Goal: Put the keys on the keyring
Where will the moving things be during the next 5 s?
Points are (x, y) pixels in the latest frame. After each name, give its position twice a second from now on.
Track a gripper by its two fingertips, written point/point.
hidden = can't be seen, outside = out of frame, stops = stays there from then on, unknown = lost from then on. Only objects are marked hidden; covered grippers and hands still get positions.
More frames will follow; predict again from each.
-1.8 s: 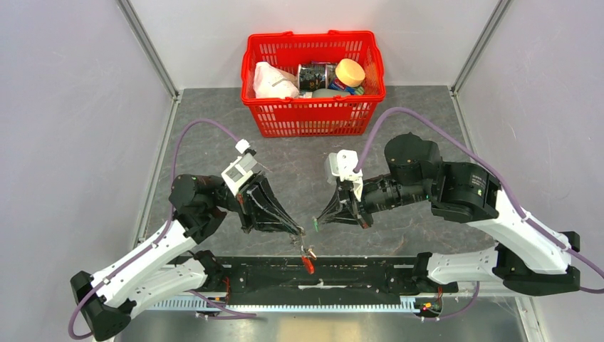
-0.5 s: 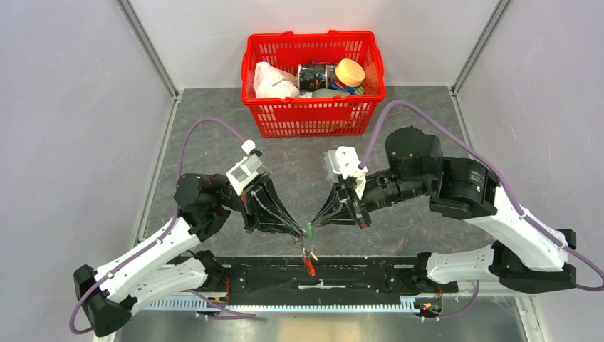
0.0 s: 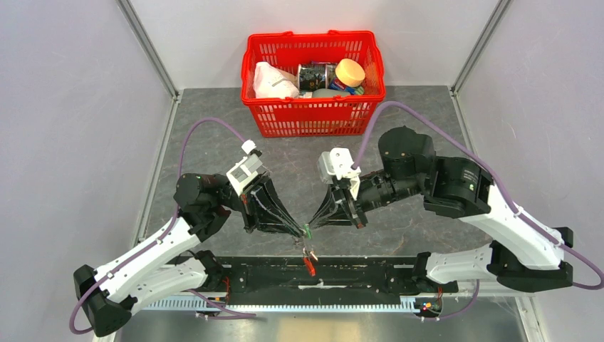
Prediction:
metal keyring: (305, 236) (303, 235) (303, 235) (303, 235) (305, 233) (306, 231) (305, 224) (304, 216) (303, 212) (304, 204) (303, 203)
key with green tag: (308, 231) (304, 231) (306, 233) (306, 235) (309, 238) (308, 236) (307, 232) (306, 225) (306, 221) (306, 215) (306, 213)
key with red tag: (309, 264) (307, 265) (306, 265) (306, 265) (307, 263) (308, 261) (308, 256) (308, 253) (308, 249) (312, 241) (309, 238)
key with yellow tag: (312, 254) (311, 256) (311, 256) (311, 256) (312, 254) (313, 251) (313, 246) (311, 241) (312, 237) (316, 228) (314, 227)
robot's left gripper: (302, 233)/(302, 233) (301, 233)/(301, 233) (301, 233)/(301, 233) (301, 233)/(301, 233) (301, 230)/(301, 230) (302, 226)/(302, 226) (302, 221)/(302, 221) (300, 215)/(300, 215) (299, 211)/(299, 211) (302, 203)/(302, 203) (300, 200)/(300, 200)
robot's right gripper: (309, 224)/(309, 224) (305, 226)/(305, 226) (308, 228)/(308, 228) (310, 230)/(310, 230) (312, 234)/(312, 234) (312, 233)/(312, 233) (320, 221)/(318, 205) (300, 206)/(301, 197) (309, 203)/(310, 194) (306, 204)/(307, 195) (304, 204)/(304, 198)

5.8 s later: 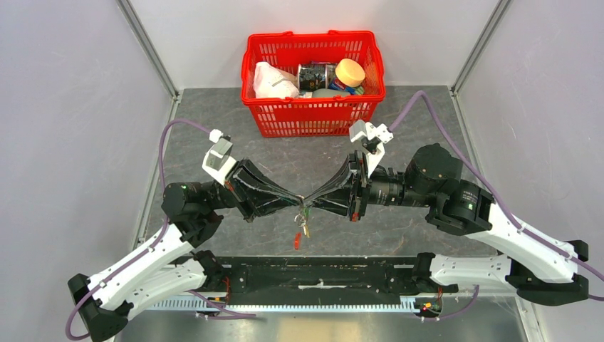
metal keyring: (303, 201) (306, 211) (313, 222) (310, 232) (306, 237) (304, 235) (303, 233) (304, 232) (305, 232) (303, 229) (303, 222)
key with green tag: (307, 212) (310, 221) (317, 231) (314, 240) (311, 243) (308, 241) (306, 240) (306, 240) (307, 240) (307, 237) (305, 231)
key with red tag: (298, 238) (303, 244) (312, 257) (301, 264) (295, 266) (298, 264) (300, 264) (303, 262) (301, 263) (296, 262) (292, 254)
key with yellow tag: (306, 229) (310, 235) (318, 245) (308, 256) (303, 260) (304, 257) (306, 256) (307, 254) (306, 255) (303, 253) (299, 248)
robot's left gripper: (300, 199)/(300, 199) (301, 208)/(301, 208) (304, 212)/(301, 218) (302, 219)/(298, 229) (304, 222)/(301, 231) (303, 225)/(300, 232) (302, 227)/(300, 231) (303, 228)/(302, 230) (302, 228)/(302, 228) (298, 227)/(298, 227) (300, 218)/(300, 218)
robot's right gripper: (303, 200)/(303, 200) (306, 210)/(306, 210) (316, 220)/(316, 220) (310, 233)/(310, 233) (307, 233)/(307, 233) (305, 232)/(305, 232) (304, 230)/(304, 230) (304, 231)/(304, 231) (305, 231)/(305, 231) (316, 234)/(314, 217) (310, 233)/(308, 217)

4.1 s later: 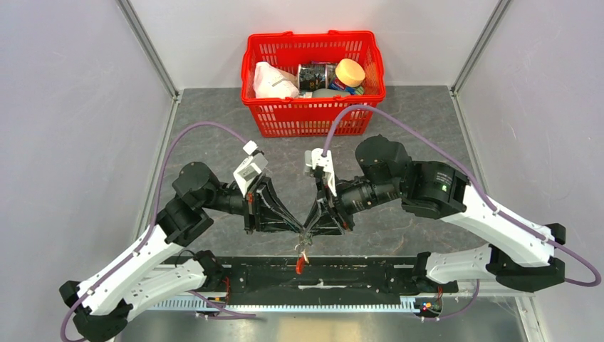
metal keyring: (305, 232) (303, 228) (304, 220) (304, 220) (304, 218) (305, 218) (303, 217) stops
key with green tag: (308, 240) (306, 236) (305, 230) (305, 230) (301, 230) (300, 230) (301, 229) (295, 228) (298, 227) (308, 228) (304, 226)
key with red tag: (300, 264) (295, 261) (291, 251) (296, 251) (288, 251) (289, 248) (292, 248) (285, 246) (285, 247) (294, 250) (291, 252)
key with yellow tag: (305, 255) (302, 253) (298, 246) (303, 245) (295, 246) (296, 241) stops
robot's left gripper: (302, 228)/(302, 228) (299, 225)/(299, 225) (300, 216)/(300, 216) (301, 215)/(301, 215) (302, 213)/(302, 213) (302, 212)/(302, 212) (301, 212)/(301, 212) (299, 211)/(299, 211) stops
robot's right gripper: (305, 233)/(304, 227) (313, 233)/(311, 217) (310, 232)/(308, 217) (306, 223)/(306, 217) (307, 220)/(307, 220) (307, 220)/(307, 220) (306, 221)/(306, 217) (302, 217)/(302, 217) (302, 217)/(302, 217) (310, 217)/(310, 217) (312, 217)/(312, 217)

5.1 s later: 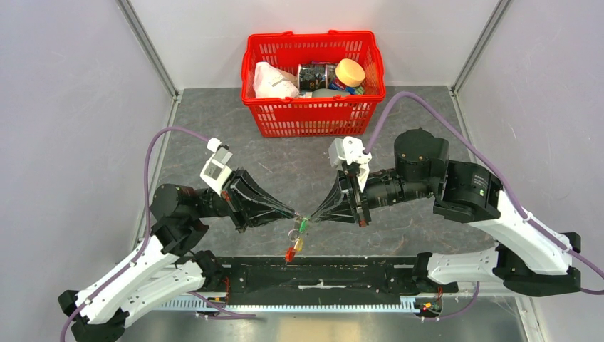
metal keyring: (298, 217) (298, 216) (298, 215) (296, 215) (299, 219) (306, 229) (309, 237) (306, 236) stops
key with green tag: (303, 226) (303, 223) (300, 225) (300, 225) (303, 228) (311, 237) (315, 244) (311, 244) stops
key with red tag: (291, 252) (296, 249) (303, 250) (303, 248) (302, 251) (303, 260) (301, 268) stops
key with yellow tag: (299, 243) (303, 241) (306, 240) (306, 238) (306, 242) (309, 253) (309, 261) (302, 259) stops
robot's left gripper: (295, 211)/(295, 211) (295, 211)/(295, 211) (295, 211)/(295, 211) (294, 210)/(294, 210) (294, 210)/(294, 210) (300, 211)/(297, 219) (307, 219)/(306, 225) (305, 223)/(303, 229) (303, 229)/(302, 233) (301, 233)/(300, 234) (300, 235)/(300, 235)
robot's right gripper: (311, 217)/(311, 217) (311, 224)/(309, 211) (303, 219)/(302, 206) (298, 219)/(297, 209) (297, 215)/(297, 215) (311, 233)/(311, 233) (311, 236)/(311, 236) (304, 238)/(304, 238) stops

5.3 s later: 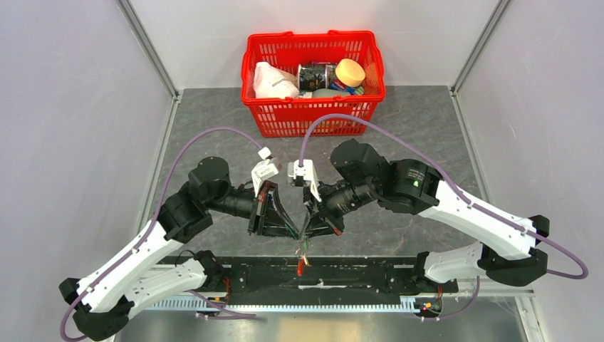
metal keyring: (302, 237) (297, 235) (298, 234) (299, 232) (300, 232) (299, 227) (300, 222) (297, 221) (295, 220) (293, 220) (299, 233)
key with green tag: (306, 244) (301, 242) (301, 241) (301, 240) (303, 240) (299, 237) (301, 232) (301, 232) (297, 231) (296, 230) (306, 242)
key with red tag: (301, 265) (295, 266) (300, 265) (304, 263) (308, 259) (295, 258) (285, 251) (287, 254) (293, 254) (287, 250) (292, 264)
key with yellow tag: (306, 259) (300, 257) (304, 255) (308, 253) (310, 248) (302, 249) (294, 244) (295, 245) (299, 243) (294, 242) (299, 257)
robot's left gripper: (300, 235)/(300, 235) (295, 233)/(295, 233) (297, 231)/(297, 231) (296, 230)/(296, 230) (296, 229)/(296, 229) (297, 222)/(297, 222) (297, 216)/(297, 216) (294, 217)/(294, 217) (292, 216)/(292, 216) (292, 214)/(292, 214) (297, 215)/(293, 226)
robot's right gripper: (301, 237)/(301, 237) (305, 242)/(304, 229) (306, 237)/(305, 224) (303, 231)/(303, 228) (304, 230)/(304, 230) (304, 234)/(304, 234) (307, 235)/(307, 224) (305, 221)/(307, 210) (296, 221)/(297, 211) (292, 219)/(292, 219) (299, 233)/(299, 233)

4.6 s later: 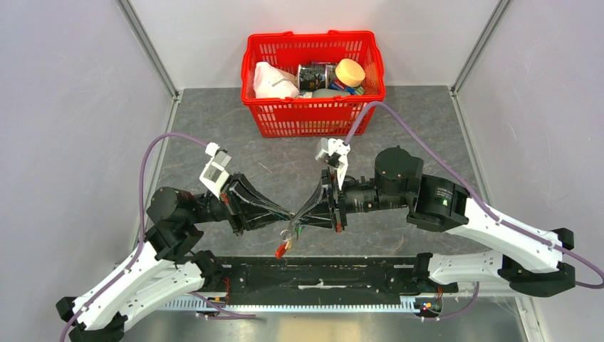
metal keyring: (293, 220) (301, 236) (301, 240) (298, 239) (297, 239) (294, 238) (291, 235) (294, 225) (296, 222) stops
key with green tag: (296, 231) (308, 245) (305, 247) (301, 247) (299, 247) (296, 246) (294, 243) (297, 235) (300, 233) stops
key with red tag: (282, 248) (294, 268) (303, 269) (306, 268) (301, 266) (296, 269) (289, 269) (288, 259) (289, 256) (287, 254) (284, 250)
key with yellow tag: (290, 243) (302, 261) (308, 262) (308, 259) (305, 258) (301, 260) (294, 260) (294, 252) (296, 248) (295, 247) (291, 244)
robot's left gripper: (291, 214)/(291, 214) (297, 217)/(293, 230) (301, 225)/(298, 235) (298, 231)/(296, 238) (297, 236)/(296, 236) (295, 235)/(295, 235) (290, 229)/(290, 229) (293, 221)/(293, 221) (294, 216)/(294, 216) (294, 213)/(294, 213) (295, 205)/(295, 205)
robot's right gripper: (292, 219)/(292, 219) (302, 237)/(302, 237) (303, 242)/(303, 242) (298, 240)/(298, 240) (297, 240)/(297, 240) (296, 240)/(296, 236) (311, 231)/(310, 218) (303, 231)/(303, 219) (301, 230)/(300, 220) (300, 224)/(300, 224) (297, 223)/(297, 223)

